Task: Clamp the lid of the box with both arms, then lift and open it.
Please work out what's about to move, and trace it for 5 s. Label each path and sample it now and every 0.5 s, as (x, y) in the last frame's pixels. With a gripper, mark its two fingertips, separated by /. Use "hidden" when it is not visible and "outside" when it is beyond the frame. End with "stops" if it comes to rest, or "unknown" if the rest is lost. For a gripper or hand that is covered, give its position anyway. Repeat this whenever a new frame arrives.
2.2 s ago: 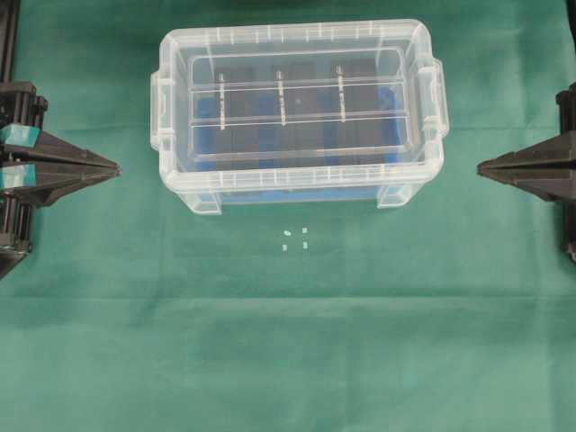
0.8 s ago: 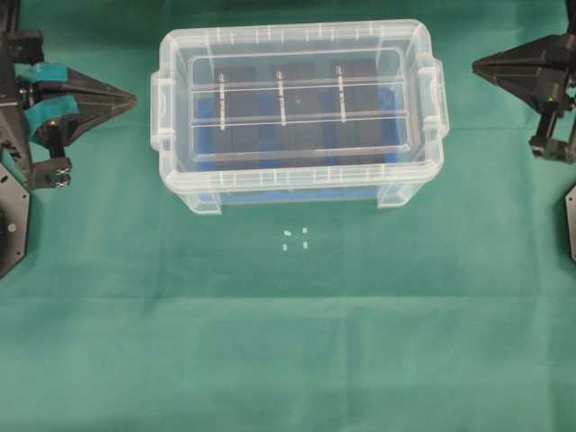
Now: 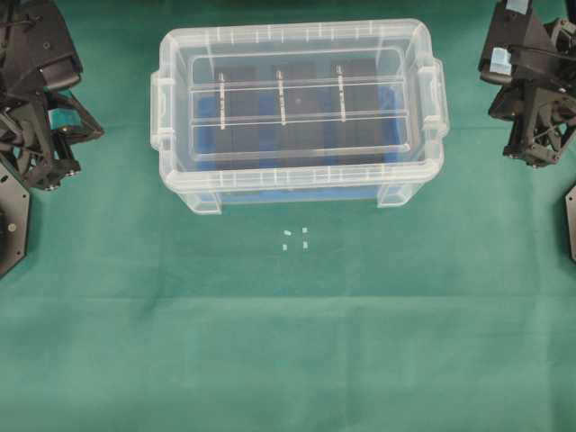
clear plastic lid: (299, 103) (299, 103) (299, 103) (299, 103) (299, 103) (299, 102) (300, 100) (300, 97) (299, 86) (298, 73) (298, 108)
robot's left gripper: (99, 130)/(99, 131) (94, 134)/(95, 135) (87, 140)/(87, 141) (108, 137)/(108, 138) (146, 132)/(146, 132) (158, 127)/(158, 128) (158, 127)/(158, 128) (157, 124)/(157, 125) (155, 115)/(155, 116) (146, 104)/(146, 105) (143, 128)/(143, 129)
robot's right gripper: (496, 110)/(497, 108) (495, 109)/(496, 107) (491, 111)/(491, 108) (478, 107)/(478, 105) (447, 100)/(447, 98) (438, 99)/(438, 96) (438, 99)/(438, 97) (439, 97)/(439, 95) (443, 85)/(444, 82) (447, 72)/(447, 69) (446, 98)/(447, 95)

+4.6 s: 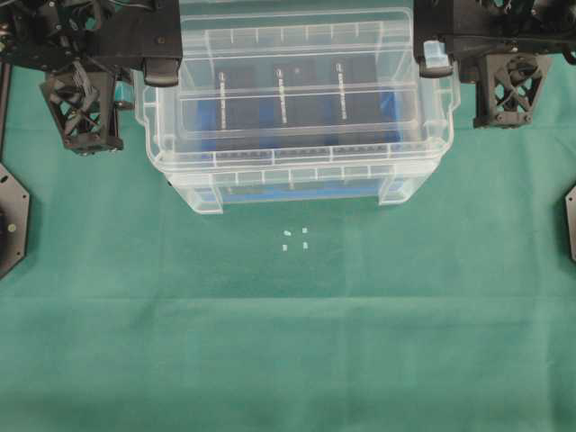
clear plastic lid: (296, 72) (299, 118) (299, 177) (298, 238) (299, 270) (302, 285) (304, 297) (300, 299) stops
robot's left gripper: (144, 103)/(144, 104) (142, 139)/(142, 140) (142, 211)/(142, 212) (140, 258)/(140, 259) (137, 290)/(137, 291) (148, 302)/(148, 303) (170, 312)/(170, 313) (173, 312)/(173, 313) (156, 312)/(156, 313) (126, 312)/(126, 313) (143, 329)/(143, 329)
robot's right gripper: (446, 71)/(447, 68) (447, 107)/(447, 104) (446, 166)/(446, 162) (448, 239)/(448, 236) (443, 270)/(443, 267) (440, 282)/(440, 279) (429, 296)/(429, 293) (420, 297)/(420, 294) (435, 296)/(435, 293) (462, 289)/(462, 287) (450, 301)/(451, 298)

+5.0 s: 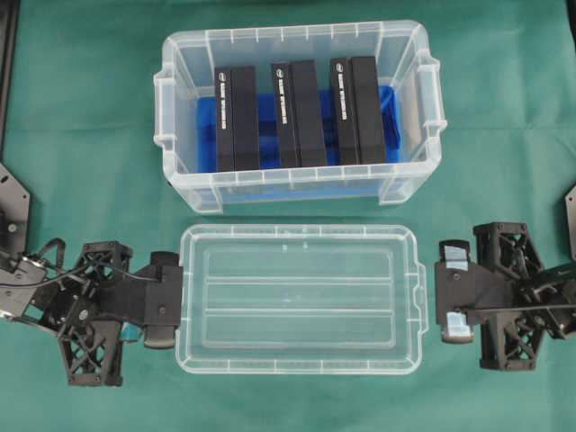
robot's left gripper: (143, 329)/(143, 329) (150, 343)/(149, 344) (169, 323)/(169, 323) (185, 200)/(185, 201) (155, 81)/(155, 82) (138, 43)/(138, 44) (137, 44)/(137, 45) stops
robot's right gripper: (450, 301)/(451, 298) (457, 316)/(457, 312) (433, 287)/(433, 284) (446, 147)/(447, 143) (496, 39)/(498, 35) (491, 4)/(493, 0) (488, 9)/(490, 6) stops

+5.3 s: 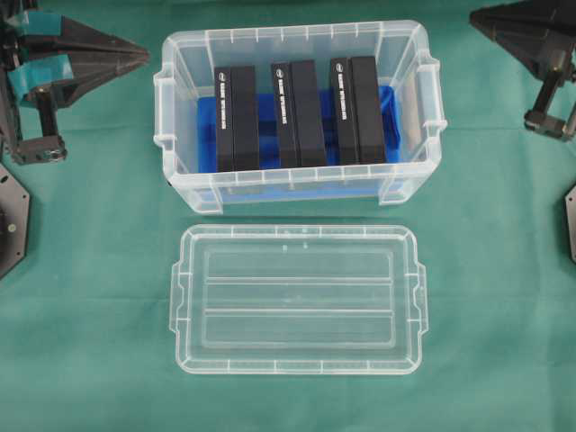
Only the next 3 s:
robot's left gripper: (139, 59)/(139, 60) (141, 71)/(142, 72) (142, 72)/(142, 73) (141, 71)/(141, 72) (142, 72)/(142, 73) (142, 72)/(142, 73) (142, 79)/(143, 80)
robot's right gripper: (484, 20)/(485, 17) (479, 35)/(480, 31) (478, 36)/(480, 32) (478, 37)/(479, 33) (478, 36)/(479, 33) (478, 37)/(479, 33) (475, 45)/(477, 41)

